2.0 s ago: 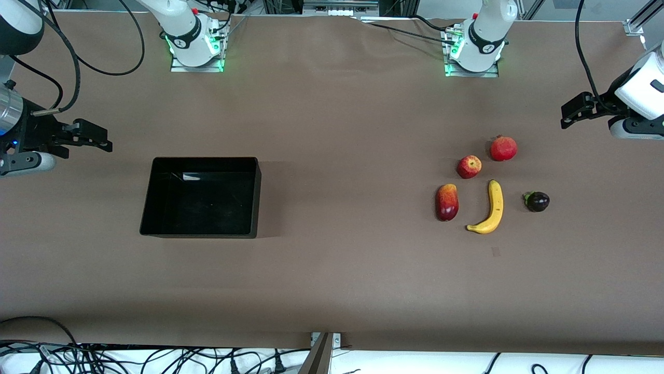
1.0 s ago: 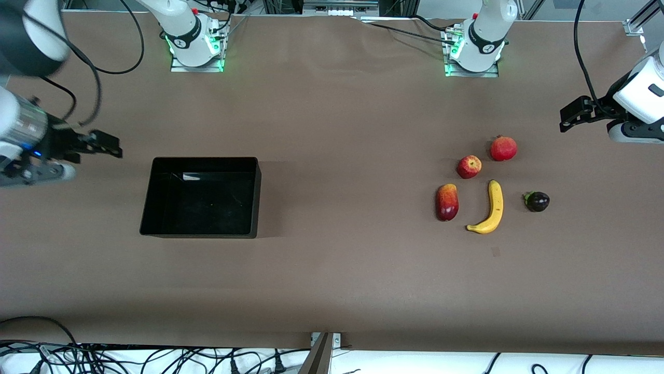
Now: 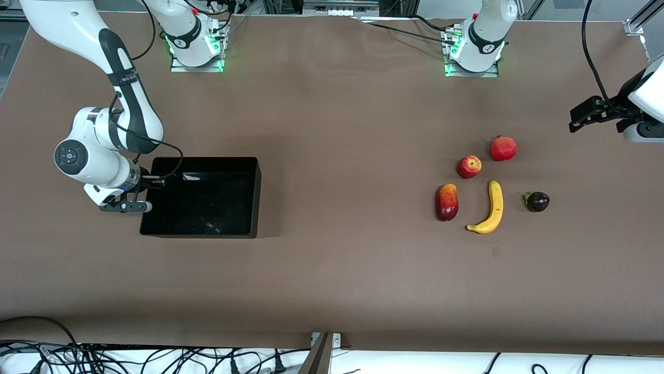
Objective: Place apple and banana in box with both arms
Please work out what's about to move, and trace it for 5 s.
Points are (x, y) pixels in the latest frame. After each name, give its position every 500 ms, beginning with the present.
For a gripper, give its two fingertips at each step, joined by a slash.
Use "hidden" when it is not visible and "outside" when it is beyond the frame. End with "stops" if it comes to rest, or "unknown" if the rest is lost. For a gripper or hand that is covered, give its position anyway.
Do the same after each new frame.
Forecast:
black box: (201, 197) (201, 197) (213, 198) (271, 192) (334, 187) (386, 186) (384, 191) stops
robot's left gripper: (572, 129)/(616, 129) (573, 129)/(616, 129) (572, 129)/(615, 129) (568, 130)/(612, 130) (565, 132)/(608, 133) (550, 142)/(590, 143) (540, 144)/(580, 146) (541, 143)/(581, 145) (543, 144)/(583, 146) (497, 159)/(531, 163) (465, 166)/(493, 171)
robot's right gripper: (144, 187)/(172, 187) (154, 187)/(168, 187) (163, 191)/(163, 191) (201, 196)/(202, 195) (298, 175)/(299, 175) (332, 178)/(333, 178) (327, 181)/(340, 181) (269, 190)/(302, 191) (172, 158)/(210, 156) (111, 133)/(149, 130) (92, 130)/(131, 127)

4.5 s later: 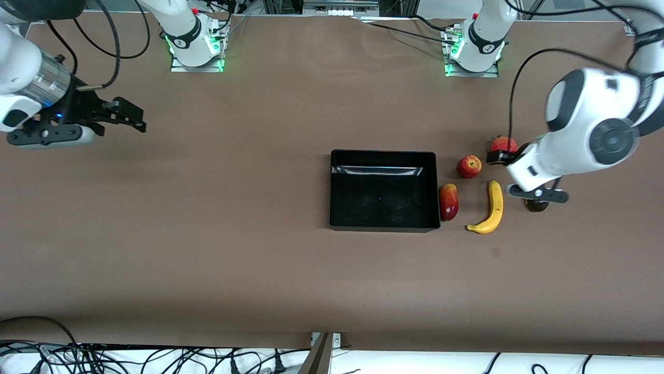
red-yellow apple: (469, 166) hidden hidden hidden hidden hidden hidden hidden hidden (405, 178) (405, 178)
robot's left gripper: (494, 161)/(527, 165) (463, 167)/(491, 171) (454, 166)/(481, 172) (461, 162)/(480, 166) (452, 164)/(476, 165) (406, 175)/(427, 171) (394, 177)/(414, 173) (391, 179)/(418, 174) (435, 182)/(467, 180) (490, 209)/(521, 219) (483, 212)/(506, 223)
robot's right gripper: (107, 132)/(145, 129) (91, 131)/(130, 128) (80, 131)/(122, 129) (75, 131)/(118, 129) (73, 135)/(115, 133) stops

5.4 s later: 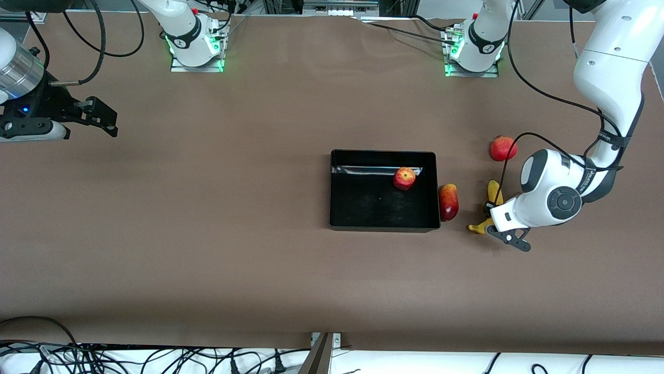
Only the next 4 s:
yellow banana: (492, 209) (498, 200) (411, 195) (370, 192) stops
robot's left gripper: (489, 215)/(499, 220) (496, 207)/(507, 211) (400, 192)/(412, 192) (373, 195)/(383, 193) (368, 200)/(386, 196) (435, 199)/(469, 195) (516, 183)/(557, 184) (545, 138)/(588, 139) (549, 132)/(592, 131)

